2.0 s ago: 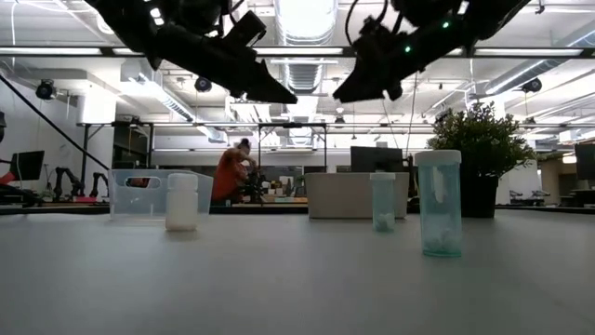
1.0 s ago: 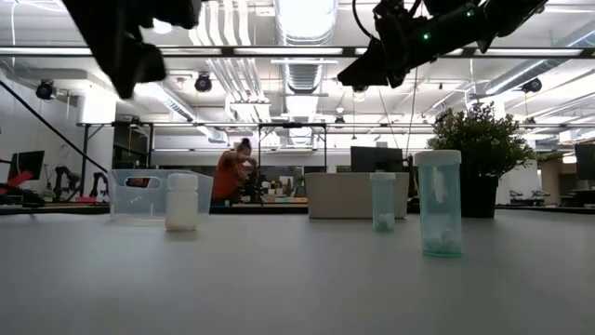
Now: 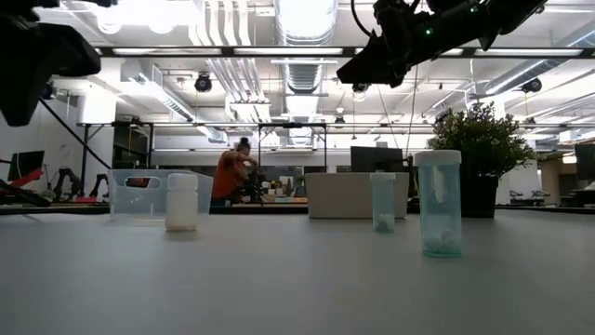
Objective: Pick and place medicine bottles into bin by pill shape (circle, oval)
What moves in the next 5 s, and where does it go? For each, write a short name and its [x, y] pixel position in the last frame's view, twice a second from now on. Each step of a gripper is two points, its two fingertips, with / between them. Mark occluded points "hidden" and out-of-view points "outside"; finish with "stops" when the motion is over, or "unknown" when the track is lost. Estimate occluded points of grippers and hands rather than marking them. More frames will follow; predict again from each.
slim white pill bottle: hidden hidden hidden hidden hidden hidden hidden hidden hidden [222, 46] [189, 134]
robot's left gripper: [5, 119]/outside outside outside [77, 105]/[51, 97] outside outside outside outside outside [219, 35]/[227, 34] [182, 128]/[187, 129]
robot's right gripper: [337, 75]/[340, 80] [337, 75]/[340, 80] [339, 80]/[342, 85] [338, 79]/[341, 84] [332, 46]/[331, 51] [335, 48]/[332, 53] [336, 53]/[333, 56] [336, 53]/[333, 56] [336, 58]/[334, 61] stops

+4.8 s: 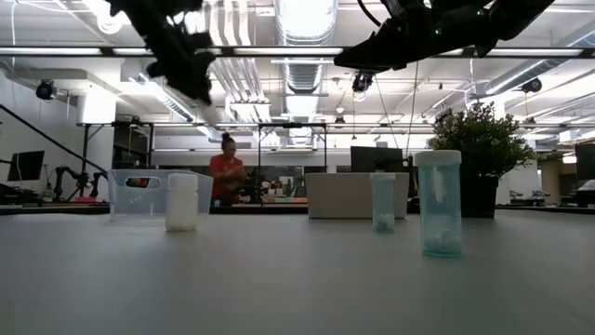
slim white pill bottle: [207, 109] [172, 164] [182, 191] [184, 198] stops
robot's left gripper: [203, 100]/[209, 100] [167, 158]/[169, 159] [176, 180]/[180, 181] [179, 182]/[184, 183] [177, 180]/[183, 181] [198, 135]/[203, 134] [241, 71]/[244, 64] [244, 71]/[244, 63] [175, 96]/[155, 84] [111, 153]/[83, 147] [99, 168]/[71, 165]
robot's right gripper: [336, 58]/[333, 61] [336, 58]/[333, 61] [337, 60]/[334, 63] [337, 61]/[334, 64] [337, 61]/[334, 64] [338, 67]/[336, 73] [354, 91]/[352, 104] [402, 96]/[393, 109] [379, 61]/[373, 75] [288, 62]/[291, 70] [216, 113]/[220, 117]

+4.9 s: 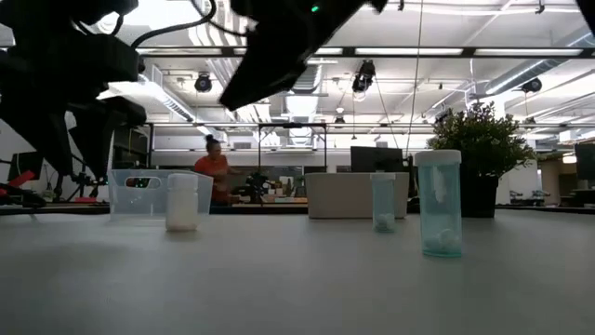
white pill bottle: [181, 202] [181, 202] [181, 199] [181, 196] [203, 177] [259, 135] [314, 131] [355, 147] [371, 162] [364, 142] [342, 50]
robot's left gripper: [98, 173]/[70, 170] [115, 137]/[91, 132] [133, 99]/[114, 95] [139, 82]/[121, 77] [150, 69]/[134, 64] [162, 57]/[147, 52] [167, 50]/[154, 45] [176, 40]/[166, 38] [182, 30]/[173, 29] stops
robot's right gripper: [227, 102]/[231, 106] [180, 155]/[191, 156] [168, 174]/[180, 174] [172, 196]/[179, 195] [180, 172]/[187, 173] [249, 129]/[254, 133] [305, 127]/[311, 131] [348, 147]/[355, 148] [363, 163]/[370, 163] [359, 151]/[368, 152] [332, 41]/[333, 56]

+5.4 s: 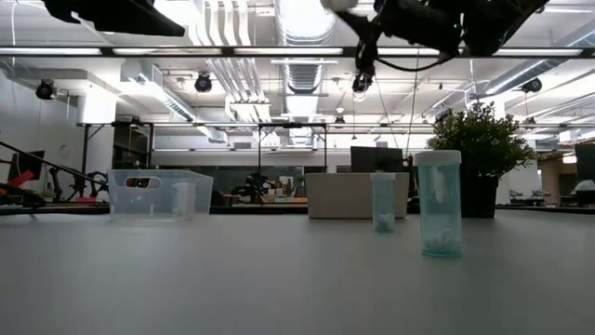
white pill bottle: [342, 3] hidden hidden hidden [347, 103] [367, 171] hidden hidden hidden hidden hidden
robot's left gripper: [183, 31]/[174, 30] [183, 31]/[174, 30] [183, 31]/[174, 30] [182, 32]/[174, 31] [182, 32]/[174, 31] [182, 32]/[174, 31] [183, 33]/[174, 32] [183, 33]/[174, 32] [183, 33]/[174, 32] [185, 31]/[177, 29] [229, 1]/outside
robot's right gripper: outside/[331, 8] outside outside outside [355, 126]/[364, 129] [357, 172]/[367, 172] [360, 189]/[371, 188] [360, 188]/[371, 187] [356, 180]/[371, 179] [346, 126]/[358, 129] [370, 54]/[368, 62]

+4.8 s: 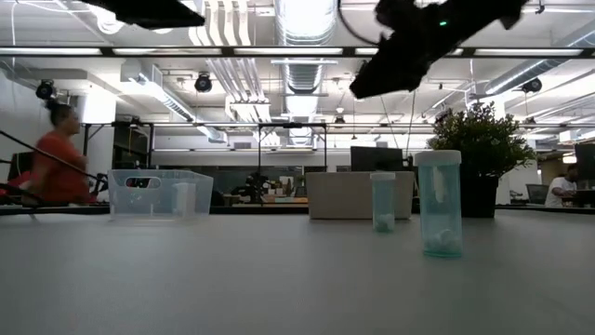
small teal pill bottle: [383, 202] [383, 202] [383, 202] [383, 202] [383, 202] [383, 202] [383, 202] [383, 202] [383, 202] [377, 196] [334, 156]
robot's left gripper: [202, 21]/[196, 17] outside [314, 1]/outside [348, 80]/[359, 67] [352, 116]/[360, 107] [377, 128]/[390, 120] [378, 147]/[391, 143] [372, 169]/[384, 168] [379, 183]/[392, 184] [382, 181]/[387, 182] [364, 167]/[368, 167]
robot's right gripper: [349, 93]/[354, 99] [401, 24]/[393, 34] [434, 18]/[421, 32] [459, 16]/[436, 32] [450, 36]/[433, 48] stops

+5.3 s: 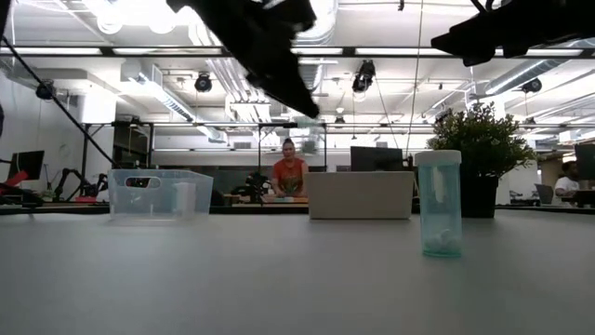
small teal pill bottle: [306, 128] [221, 127] [180, 146] [170, 156] [162, 166] [161, 175] [162, 190] [161, 195] stops
robot's left gripper: [315, 116]/[318, 116] [224, 116]/[229, 116] [179, 136]/[186, 136] [168, 150]/[176, 151] [160, 155]/[168, 157] [159, 162]/[166, 164] [161, 173]/[169, 175] [160, 175]/[168, 178] [159, 178]/[167, 180] [156, 177]/[170, 180] [171, 157]/[183, 160]

